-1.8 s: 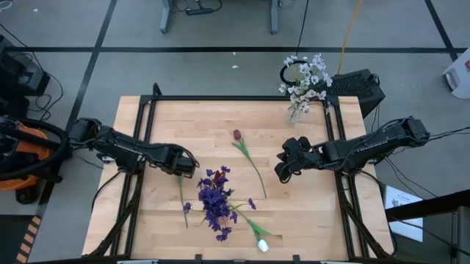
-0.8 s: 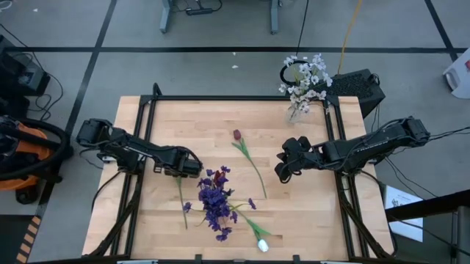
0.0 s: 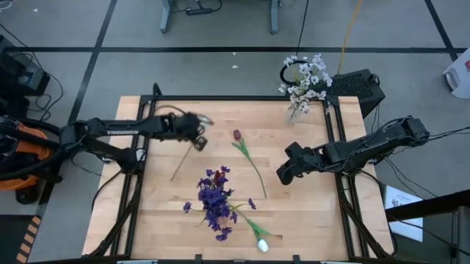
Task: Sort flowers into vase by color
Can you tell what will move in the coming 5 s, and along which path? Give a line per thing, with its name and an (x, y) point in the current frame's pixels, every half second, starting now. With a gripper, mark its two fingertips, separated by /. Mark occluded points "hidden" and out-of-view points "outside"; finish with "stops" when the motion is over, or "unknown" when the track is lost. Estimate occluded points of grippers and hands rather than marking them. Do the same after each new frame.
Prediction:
white tulip: (189, 147) (229, 126) (241, 132) (245, 131) (246, 132) (258, 127) (288, 116) (318, 104) (330, 97) (321, 98) (318, 97)
robot's left gripper: (199, 133)/(199, 134) (232, 117)/(232, 117) (249, 124)/(250, 124) (251, 125)/(251, 125) (251, 129)/(251, 130) (250, 126)/(251, 133) (238, 118)/(239, 126) stops
robot's right gripper: (281, 167)/(281, 167) (265, 145)/(265, 145) (255, 119)/(257, 116) (250, 124)/(253, 116) (245, 124)/(247, 120) (248, 121)/(248, 121) (284, 126)/(284, 126) (324, 104)/(324, 104) (332, 86)/(332, 86) (324, 91)/(324, 91) (323, 86)/(323, 86)

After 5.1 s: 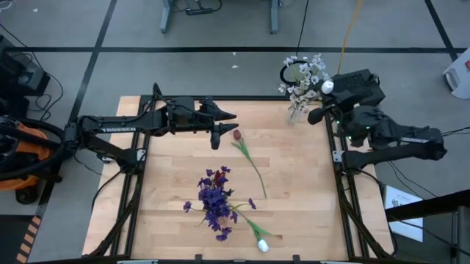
white tulip: (317, 97) (315, 98) (312, 99) (311, 99) (313, 96) (313, 93) (307, 94) (305, 92) (307, 90) stops
robot's right gripper: (321, 87)/(321, 87) (314, 87)/(314, 87) (316, 86)/(316, 86) (312, 92)/(312, 92) (315, 88)/(315, 88) (320, 80)/(320, 80) (311, 82)/(311, 82) (307, 82)/(307, 82) (307, 82)/(307, 82) (306, 77)/(306, 77) (307, 76)/(307, 76)

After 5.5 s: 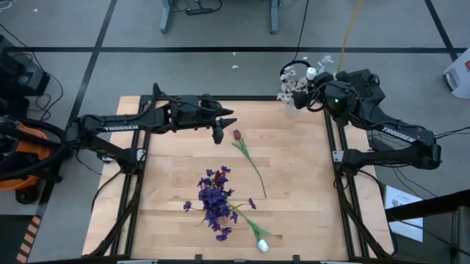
white tulip: (305, 87) (306, 86) (309, 84) (309, 83) (305, 85) (306, 86) (307, 87) (314, 89) (313, 95) (310, 103) (310, 103)
robot's left gripper: (233, 111)/(236, 118) (239, 105)/(241, 109) (236, 100)/(238, 105) (235, 100)/(238, 104) (235, 100)/(238, 104) (235, 100)/(238, 104) (235, 100)/(238, 104) (235, 101)/(237, 106) (235, 101)/(237, 106) (235, 101)/(237, 106) (236, 107)/(239, 112)
robot's right gripper: (307, 76)/(307, 76) (307, 77)/(307, 77) (314, 74)/(314, 74) (312, 74)/(312, 74) (309, 75)/(309, 75) (303, 80)/(303, 80) (303, 83)/(307, 81) (313, 83)/(322, 79) (313, 82)/(323, 79) (324, 90)/(333, 88) (328, 119)/(330, 119)

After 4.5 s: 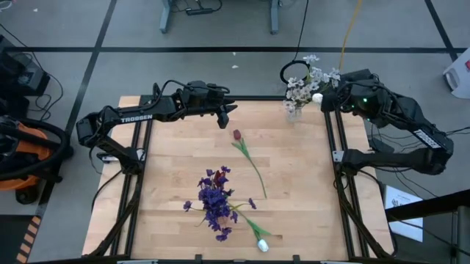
red tulip: (249, 159) (249, 159) (249, 159) (249, 159) (249, 160) (248, 160) (239, 149) (223, 139) (197, 144) (187, 155) (177, 165)
robot's left gripper: (235, 101)/(237, 106) (236, 107)/(239, 112) (233, 121)/(237, 124) (243, 127)/(248, 129) (240, 145)/(245, 145) (242, 150)/(243, 150) (242, 134)/(242, 134) (227, 128)/(227, 128) (199, 137)/(199, 137) (194, 150)/(194, 150) (181, 158)/(181, 158)
robot's right gripper: (324, 90)/(333, 88) (328, 119)/(330, 119) (332, 129)/(332, 129) (325, 143)/(325, 143) (316, 141)/(316, 141) (317, 141)/(317, 141) (313, 148)/(313, 148) (288, 163)/(288, 163) (276, 170)/(276, 170) (275, 173)/(275, 173) (274, 175)/(274, 175)

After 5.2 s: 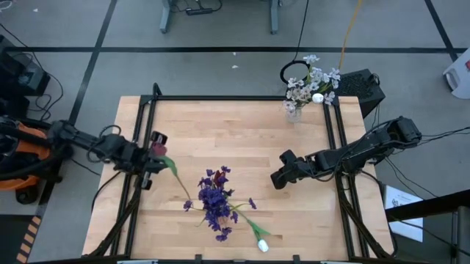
red tulip: (173, 169) (175, 173) (188, 179) (190, 178) (187, 172) (181, 170) (177, 170) (178, 171) stops
robot's left gripper: (171, 165)/(171, 165) (172, 170)/(172, 170) (186, 175)/(186, 175) (189, 177)/(189, 177) (190, 171)/(190, 171) (175, 163)/(175, 163) (174, 168)/(174, 168) (176, 168)/(176, 168) (177, 170)/(177, 170) stops
robot's right gripper: (274, 175)/(274, 175) (275, 175)/(275, 175) (275, 175)/(275, 175) (275, 175)/(275, 175) (271, 184)/(271, 184) (254, 209)/(254, 209) (242, 211)/(243, 209) (238, 215)/(242, 206) (226, 214)/(230, 204) (221, 215)/(224, 205) (219, 219)/(223, 203)

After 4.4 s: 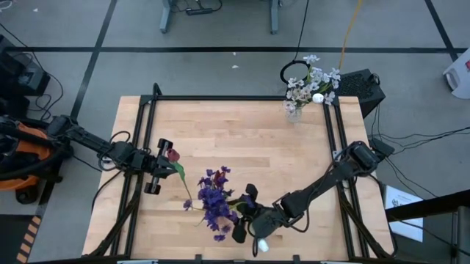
dark red tulip: (220, 188) (220, 187) (220, 187) (219, 185) (217, 187) (213, 187) (210, 187) stops
robot's right gripper: (222, 213)/(225, 204) (221, 222)/(223, 207) (216, 215)/(220, 198) (215, 210)/(217, 199) (216, 206)/(216, 202) (218, 207)/(218, 205) (223, 214)/(224, 204) (249, 224)/(251, 210) (235, 228)/(241, 213) (219, 218)/(224, 203) (215, 213)/(220, 198)

